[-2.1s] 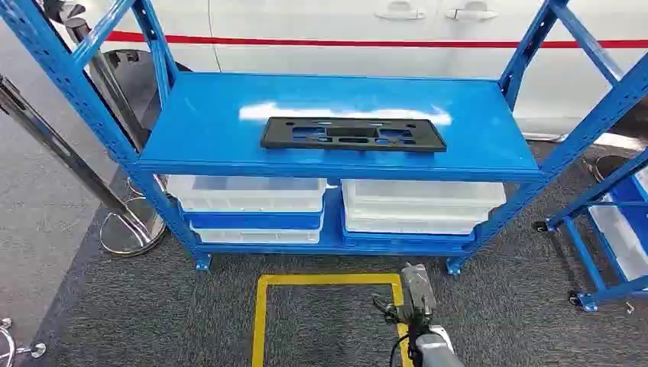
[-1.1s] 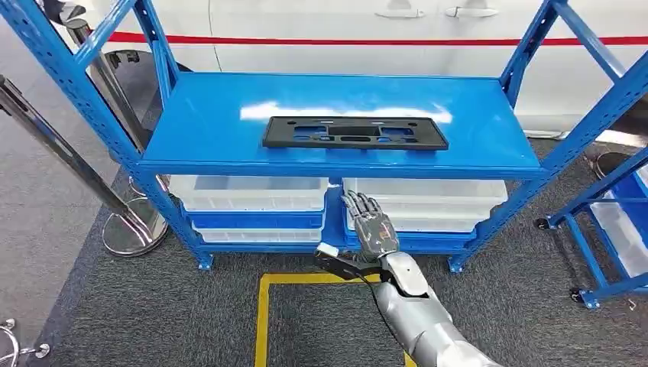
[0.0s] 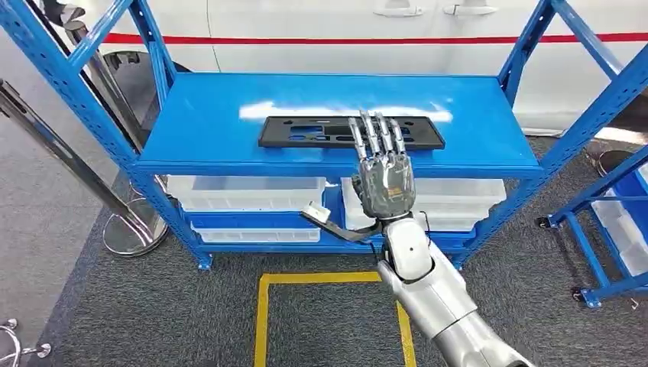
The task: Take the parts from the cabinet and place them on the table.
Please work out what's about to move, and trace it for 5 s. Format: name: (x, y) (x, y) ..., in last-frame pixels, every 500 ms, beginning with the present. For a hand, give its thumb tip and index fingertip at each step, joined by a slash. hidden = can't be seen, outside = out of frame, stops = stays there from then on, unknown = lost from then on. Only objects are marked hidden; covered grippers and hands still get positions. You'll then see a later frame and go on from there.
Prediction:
black plastic license plate holder: (351, 133) (333, 132) (335, 132) (338, 133) (340, 134) (330, 135) (327, 138) (326, 147) (322, 165) (318, 179) (323, 182)
right robot hand: (355, 178)/(351, 120) (372, 172)/(380, 114) (373, 183)/(380, 125) (375, 193)/(380, 137) (377, 204)/(381, 149) (375, 210)/(379, 154) (375, 212)/(378, 157) (376, 215)/(377, 160) (376, 215)/(377, 160) (374, 215)/(374, 160) (359, 226)/(352, 173)

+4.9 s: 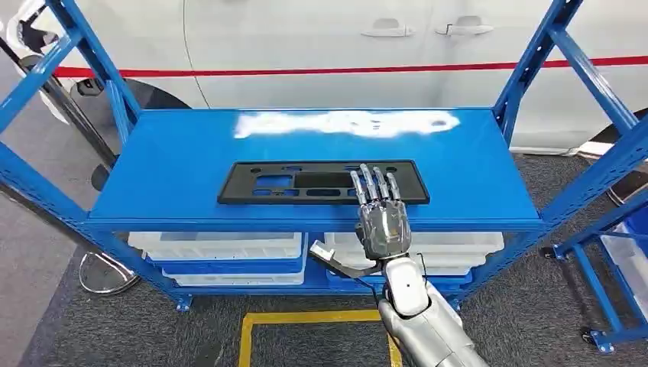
black plastic license plate holder: (324, 182) (317, 180) (325, 190) (325, 197) (324, 205) (324, 210) (324, 209) (325, 207) (346, 203) (397, 196) (393, 205)
right robot hand: (359, 225)/(353, 172) (355, 230)/(348, 176) (353, 232)/(345, 178) (355, 231)/(347, 178) (356, 230)/(348, 178) (357, 228)/(350, 183) (357, 224)/(352, 196) (359, 212)/(354, 188) (382, 188)/(381, 162) (434, 153)/(441, 132) (429, 163)/(434, 143)

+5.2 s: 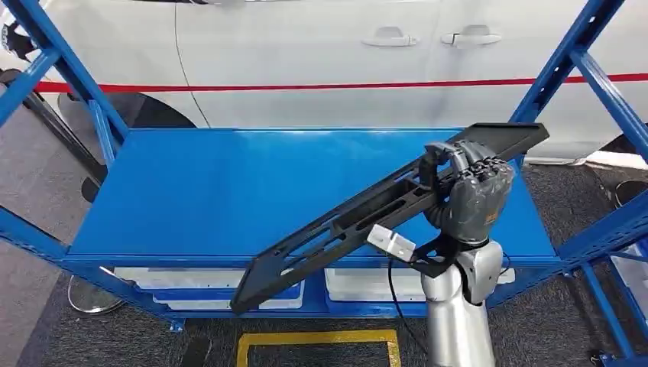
black plastic license plate holder: (391, 209) (380, 225) (369, 241) (365, 248) (362, 243) stops
right robot hand: (426, 167)/(430, 147) (383, 178)/(413, 145) (340, 190)/(395, 143) (341, 189)/(406, 143) (337, 185)/(406, 138) (335, 184)/(403, 136) (333, 183)/(400, 134) (333, 184)/(397, 134) stops

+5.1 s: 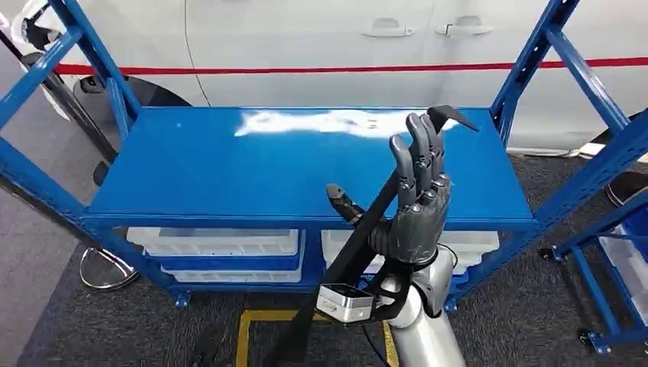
black plastic license plate holder: (359, 241) (350, 247) (342, 252) (336, 255) (335, 258) (333, 256) (329, 254) stops
right robot hand: (330, 188)/(395, 138) (315, 195)/(370, 145) (303, 202)/(347, 152) (299, 206)/(337, 156) (298, 209)/(332, 160) (294, 208)/(328, 157) (290, 207)/(321, 153) (285, 213)/(314, 161) (283, 218)/(311, 169) (282, 218)/(311, 165) (282, 218)/(309, 163)

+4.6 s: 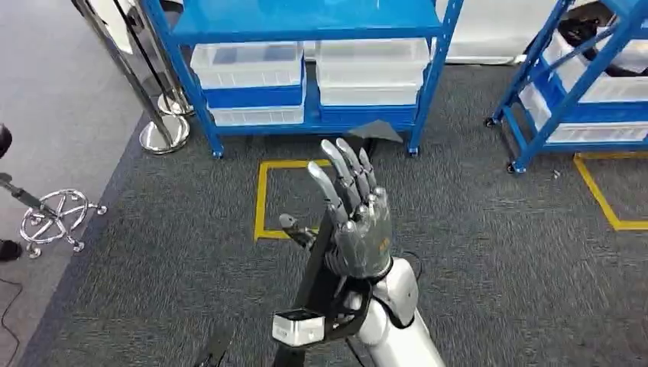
black plastic license plate holder: (326, 254) (325, 253) (324, 251) (321, 250) (320, 248) (320, 247) (319, 246) (318, 243) (317, 240) (318, 238) (320, 235)
right robot hand: (282, 218)/(311, 164) (281, 217)/(309, 163) (279, 218)/(302, 165) (273, 222)/(280, 177) (268, 224)/(261, 187) (267, 225)/(257, 189) (265, 225)/(252, 192) (263, 222)/(248, 191) stops
human hand (person in dark shirt): outside outside outside outside outside (61, 8)/(56, 19) (108, 4)/(101, 11) outside outside outside outside

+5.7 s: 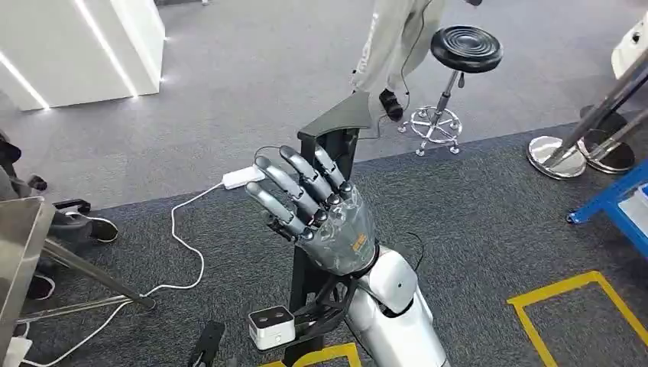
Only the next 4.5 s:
black plastic license plate holder: (323, 232) (333, 217) (341, 205) (342, 206) (344, 218) (343, 215) (343, 221) (345, 229) (351, 218) (359, 201)
right robot hand: (264, 216)/(248, 187) (275, 198)/(263, 163) (283, 185)/(275, 146) (284, 193)/(272, 159) (287, 203)/(281, 175) (286, 199)/(279, 168) (291, 205)/(281, 168) (290, 208)/(284, 179) (299, 194)/(295, 155) (313, 177)/(310, 124)
human hand (person in white shirt) on the left: outside outside (33, 120)/(37, 129) (121, 106)/(126, 115) (170, 76)/(171, 85) (182, 42)/(177, 50) (230, 24)/(219, 25) outside (459, 31)/(453, 39) (493, 53)/(485, 62)
human hand (person in white shirt) on the right: outside outside (86, 114)/(94, 118) (144, 107)/(150, 111) (200, 88)/(206, 94) (256, 79)/(260, 87) (343, 72)/(344, 83) (449, 49)/(445, 61) (543, 103)/(538, 116) (579, 126)/(574, 138)

